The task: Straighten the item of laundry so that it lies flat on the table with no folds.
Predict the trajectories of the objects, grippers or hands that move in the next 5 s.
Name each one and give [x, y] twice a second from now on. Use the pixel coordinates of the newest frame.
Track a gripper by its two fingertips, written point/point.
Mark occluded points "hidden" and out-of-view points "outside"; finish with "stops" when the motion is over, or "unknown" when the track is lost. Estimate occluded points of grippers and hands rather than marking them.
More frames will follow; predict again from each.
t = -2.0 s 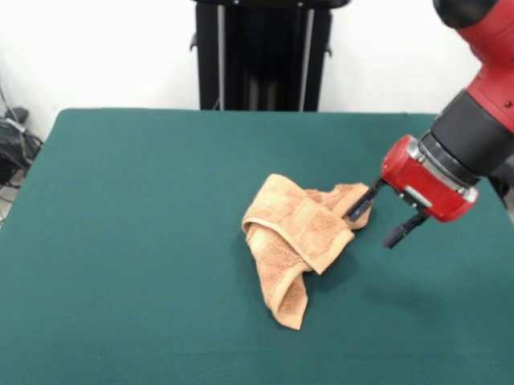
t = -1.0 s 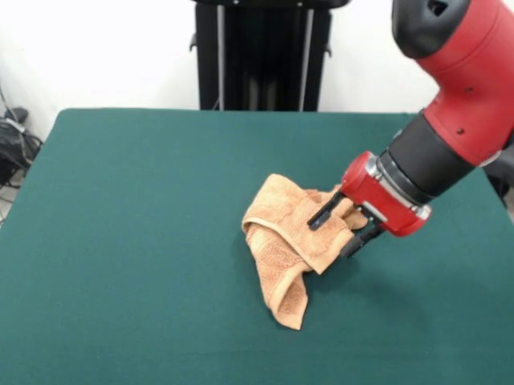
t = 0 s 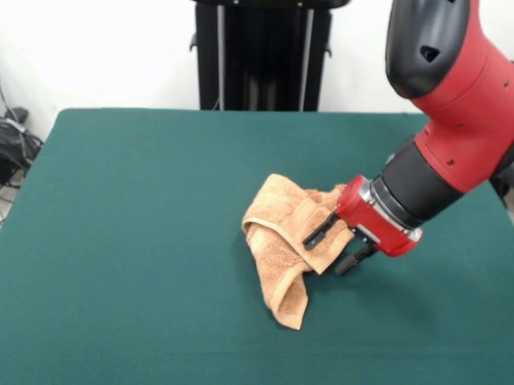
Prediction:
orange towel: [298, 237] [298, 237] [299, 237] [299, 237] [299, 237] [300, 237] [300, 237] [298, 237] [307, 240] [331, 234] [325, 222]
gripper: [336, 271]/[312, 254] [332, 275]/[309, 258] [333, 279]/[310, 262] [333, 279]/[310, 262] [333, 279]/[310, 262] [322, 270]/[322, 270] [322, 271]/[322, 271] [324, 252]/[324, 252] [308, 189]/[308, 189] [301, 146]/[301, 146] [302, 121]/[302, 121]

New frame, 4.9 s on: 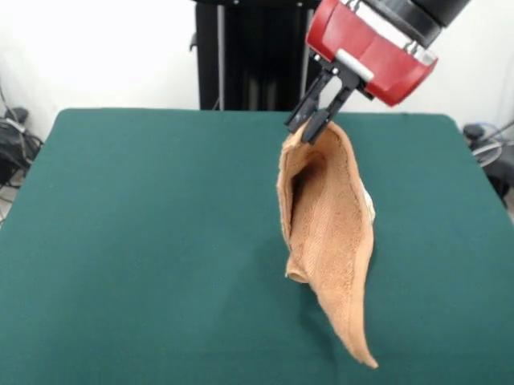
orange towel: [328, 225] [310, 211] [239, 163] [140, 102] [85, 95] [70, 99] [57, 102] [55, 104] [74, 116] [67, 145] [55, 164]
gripper: [304, 138]/[304, 138] [295, 98]/[295, 98] [229, 14]/[229, 14] outside outside outside outside outside outside outside outside

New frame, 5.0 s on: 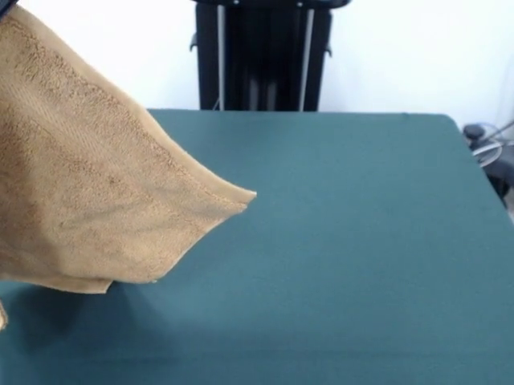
orange towel: [55, 164] [30, 127] [13, 90] [17, 76] [31, 95] [49, 150] [55, 178] [56, 184] [63, 197] [88, 197] [104, 218]
gripper: outside outside outside outside outside outside outside outside outside [3, 1]/[3, 1] [68, 48]/[68, 48]

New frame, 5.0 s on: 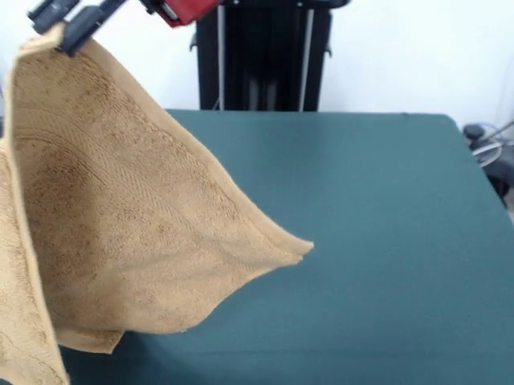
orange towel: [104, 218] [110, 231] [101, 221] [98, 202] [92, 182] [93, 186] [98, 208] [102, 224] [102, 228] stops
gripper: [68, 48]/[68, 48] [85, 59]/[85, 59] [79, 53]/[79, 53] [81, 43]/[81, 43] [75, 27]/[75, 27] [71, 38]/[71, 38] [84, 81]/[84, 81] [103, 110]/[103, 110] [106, 118]/[106, 118] [117, 123]/[117, 123] [108, 123]/[108, 123]

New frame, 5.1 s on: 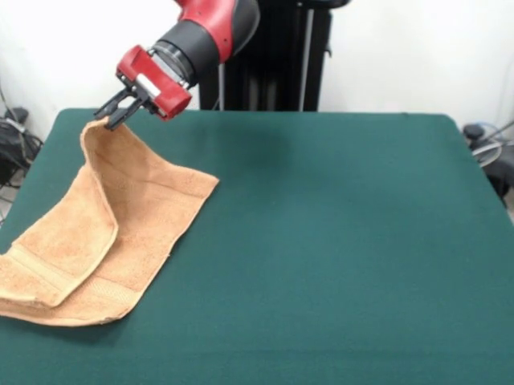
orange towel: [100, 230] [98, 227] [96, 223] [97, 227] [99, 230] [98, 229] [95, 224] [87, 218] stops
gripper: [109, 124]/[109, 124] [92, 114]/[92, 114] [82, 105]/[82, 105] [85, 114]/[85, 114] [93, 123]/[93, 123] [90, 121]/[90, 121] [81, 114]/[81, 114] [65, 108]/[65, 108] [59, 113]/[59, 113] [54, 122]/[54, 122] [59, 135]/[59, 135]

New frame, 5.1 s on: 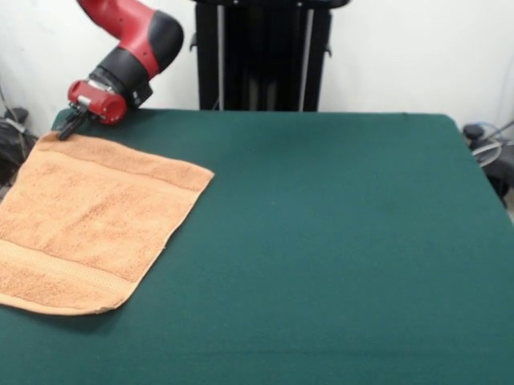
gripper: [59, 136]/[59, 136] [65, 143]/[56, 138] [73, 145]/[56, 135] [75, 141]/[57, 129] [87, 108]/[65, 94] [84, 68]/[60, 49] [128, 88]/[103, 69] [155, 101]/[127, 87] [152, 104]/[122, 90] [172, 123]/[140, 108] [177, 140]/[146, 126]

